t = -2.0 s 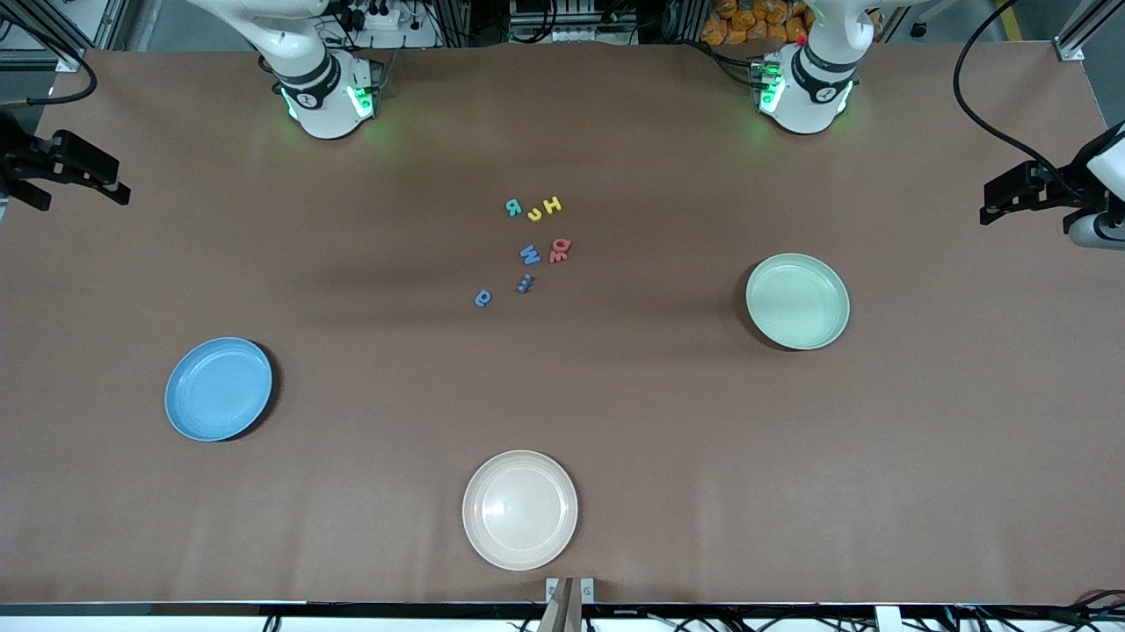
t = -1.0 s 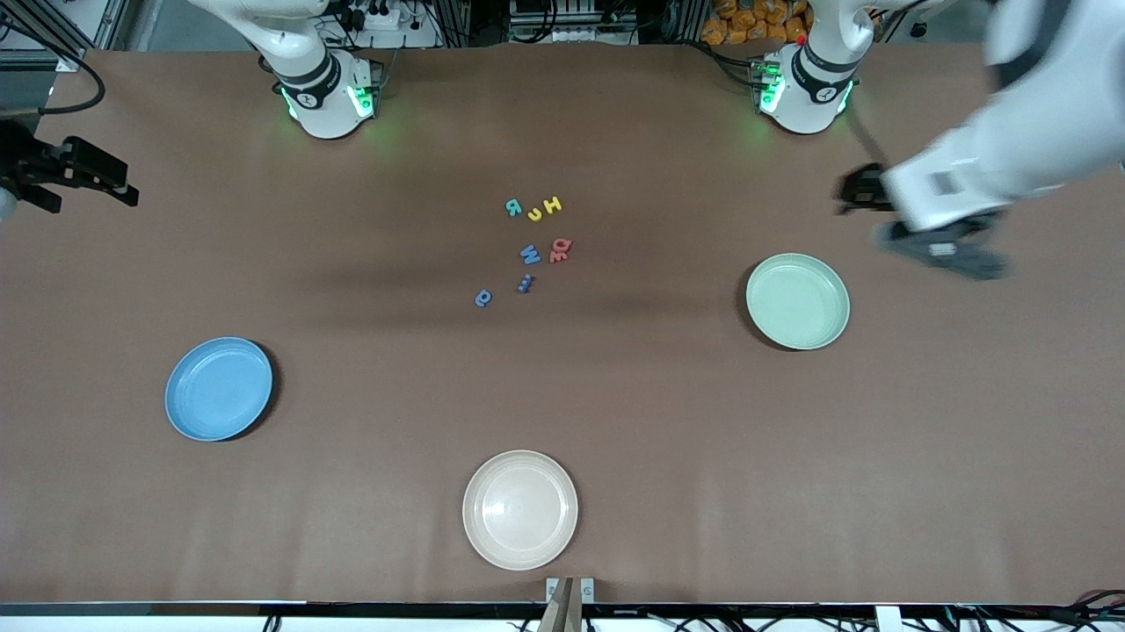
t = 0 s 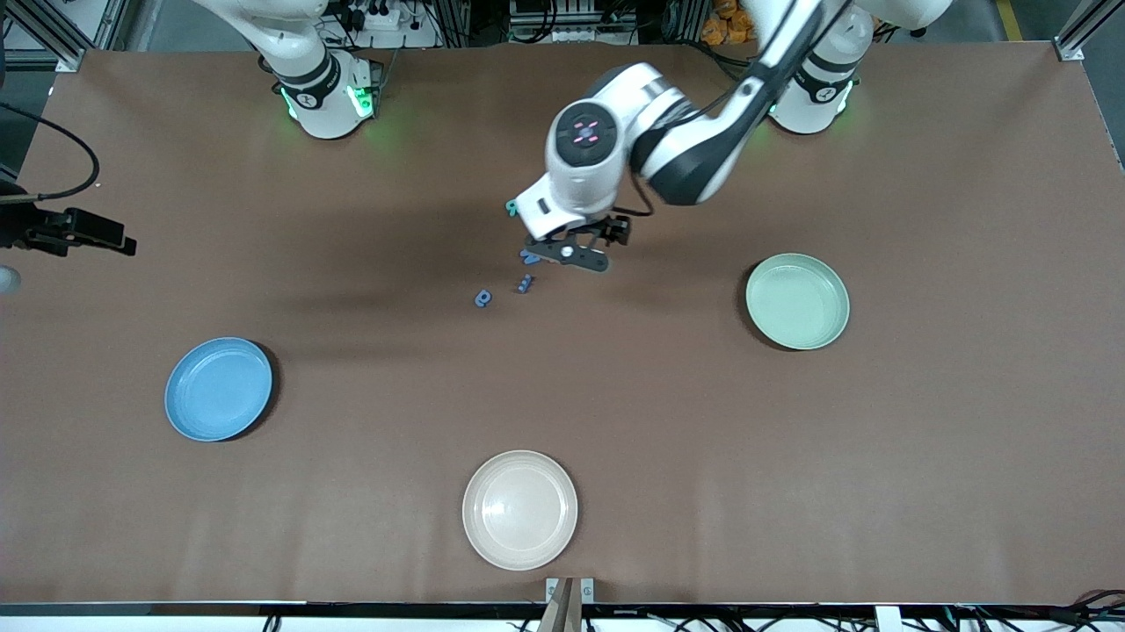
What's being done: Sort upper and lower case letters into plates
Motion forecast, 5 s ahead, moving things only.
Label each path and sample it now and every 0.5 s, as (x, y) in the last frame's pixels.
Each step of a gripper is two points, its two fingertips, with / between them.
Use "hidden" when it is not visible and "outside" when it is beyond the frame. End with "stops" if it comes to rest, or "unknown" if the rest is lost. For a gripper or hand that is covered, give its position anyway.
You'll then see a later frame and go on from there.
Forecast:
robot's left gripper: (555, 227)/(605, 240) (548, 234)/(594, 240) (551, 236)/(595, 226) (534, 226)/(573, 208) (540, 228)/(576, 207) (534, 220)/(570, 200) (540, 222)/(577, 204) (536, 215)/(573, 199) (539, 214)/(567, 202) stops
robot's right gripper: (72, 250)/(135, 249) (78, 269)/(135, 271) (53, 255)/(106, 262) (8, 243)/(63, 254) outside/(25, 239) outside/(20, 235) outside/(7, 230) outside stops

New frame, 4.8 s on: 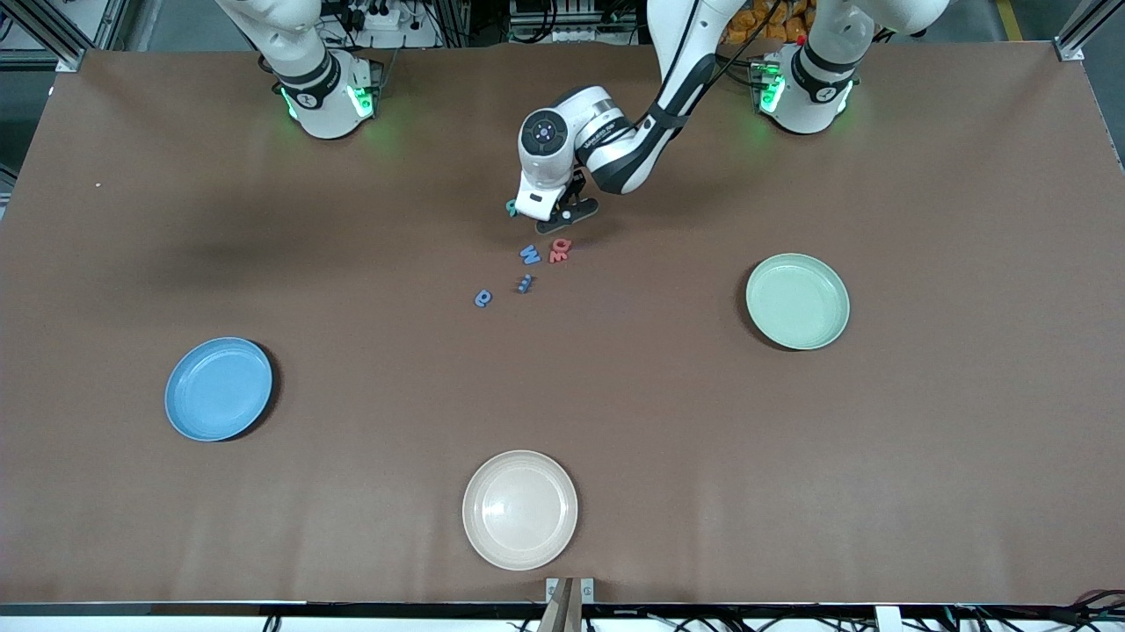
robot's left gripper: (539, 209)/(562, 199) (539, 208)/(560, 199) (540, 208)/(554, 202) (541, 213)/(554, 207) (574, 227)/(588, 222) (637, 243)/(653, 241) (697, 253)/(713, 252) (744, 257)/(760, 257) (772, 265)/(789, 266) (757, 263)/(796, 267) (721, 242)/(766, 244)
robot's right gripper: outside outside outside outside/(1, 225) (57, 258)/(112, 276) (251, 279)/(307, 289) (363, 268)/(418, 260) (437, 264)/(480, 234) (521, 245)/(546, 206) (527, 237)/(543, 199) (527, 226)/(539, 188)

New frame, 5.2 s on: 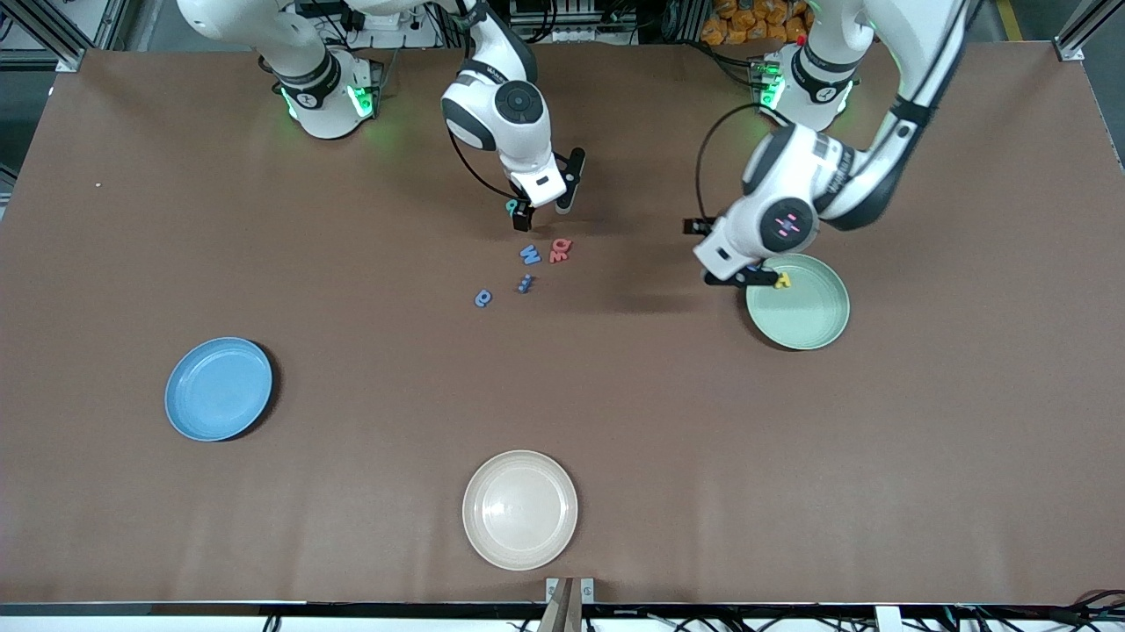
robot's left gripper: (697, 230)/(743, 230) (676, 213)/(724, 211) (662, 208)/(710, 204) (654, 203)/(703, 198) (651, 201)/(700, 196) (652, 201)/(700, 196) (652, 201)/(701, 196) (652, 201)/(701, 196) (652, 201)/(701, 196) (649, 202)/(697, 197) (597, 178)/(647, 180)
robot's right gripper: (526, 225)/(538, 188) (524, 226)/(536, 191) (524, 224)/(537, 189) (520, 226)/(535, 194) (522, 227)/(539, 195) (521, 228)/(538, 195) (521, 228)/(538, 195) (520, 227)/(536, 195) (525, 219)/(532, 206) (514, 224)/(520, 215) (470, 245)/(480, 237)

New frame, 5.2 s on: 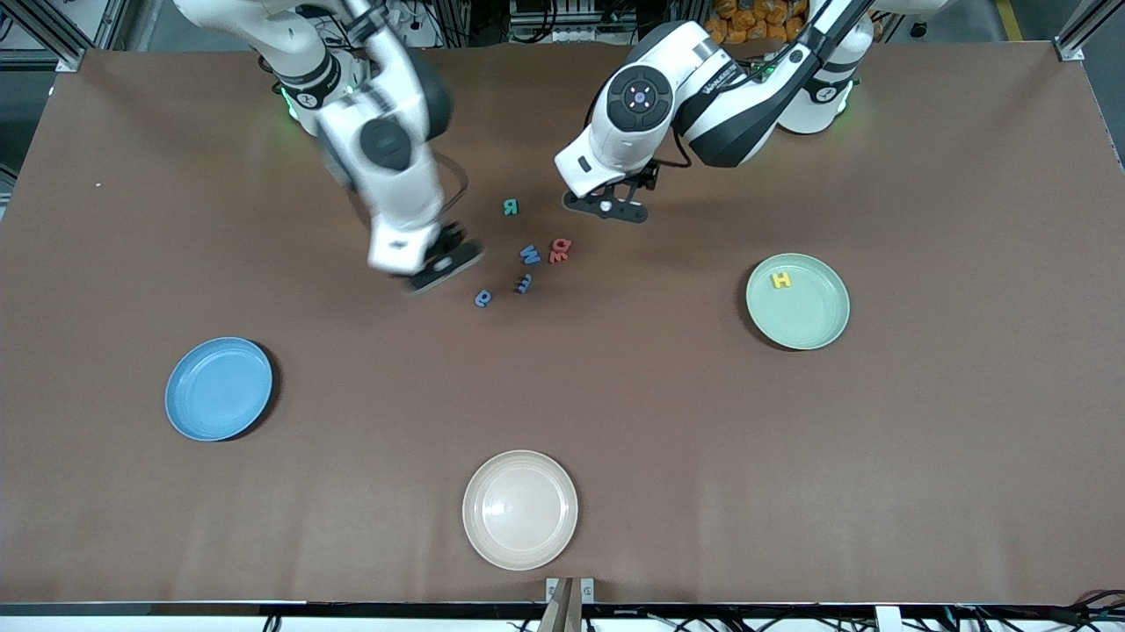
robot's left gripper: (580, 175)/(630, 185) (547, 201)/(590, 224) (535, 215)/(569, 242) (547, 230)/(578, 255) (545, 234)/(579, 257) (546, 237)/(580, 255) (550, 241)/(576, 254) (551, 242)/(573, 252) stops
robot's right gripper: (432, 273)/(444, 266) (302, 327)/(317, 324) (220, 366)/(235, 365) (206, 401)/(222, 400) (181, 402)/(226, 400) stops

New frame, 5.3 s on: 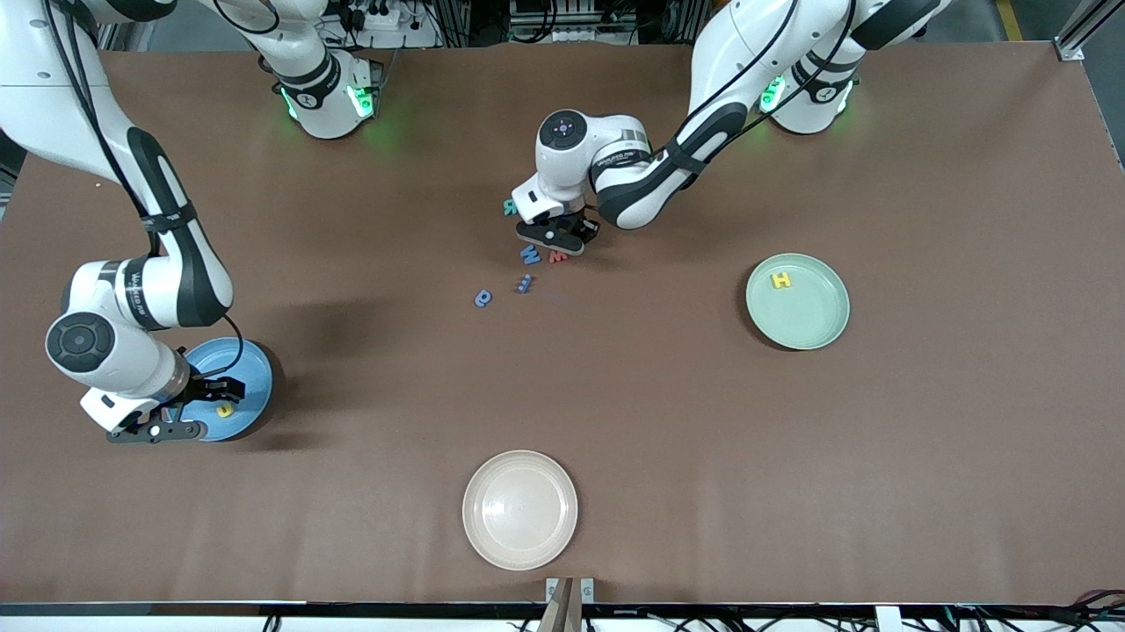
robot's left gripper: (555, 240)/(570, 244) (578, 244)/(594, 249) (676, 282)/(692, 290) (746, 293)/(762, 301) (790, 293)/(806, 302) (789, 286)/(820, 306) (733, 255)/(774, 278) (640, 214)/(684, 233) (586, 200)/(633, 217) (585, 202)/(632, 218) (615, 217)/(662, 236)
robot's right gripper: (180, 402)/(233, 399) (222, 397)/(273, 398) (321, 368)/(369, 378) (404, 314)/(447, 333) (470, 273)/(510, 296) (526, 239)/(554, 272) (539, 240)/(560, 275) (545, 244)/(563, 280) (546, 243)/(565, 277) (542, 251)/(560, 286) (551, 245)/(568, 279)

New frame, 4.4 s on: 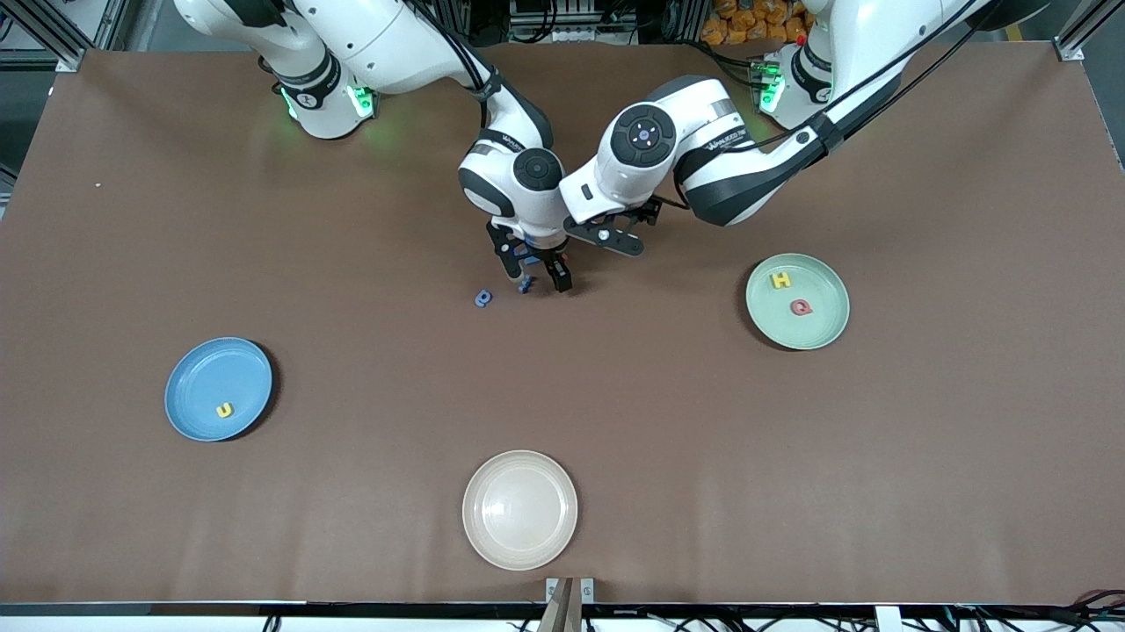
robot's left gripper: (585, 201)/(632, 218) (609, 214)/(656, 232) (613, 215)/(660, 234) (613, 215)/(660, 234) (613, 215)/(660, 234) (605, 208)/(652, 228) (555, 201)/(602, 221) (489, 217)/(532, 240) (473, 224)/(513, 248) (495, 218)/(536, 233) (498, 205)/(541, 206)
robot's right gripper: (542, 251)/(559, 286) (550, 245)/(568, 280) (551, 245)/(568, 279) (550, 244)/(568, 278) (558, 258)/(565, 270) (540, 280)/(546, 290) (468, 334)/(474, 345) (350, 375)/(359, 384) (246, 389)/(258, 395) (200, 391)/(228, 403) (194, 384)/(239, 403)

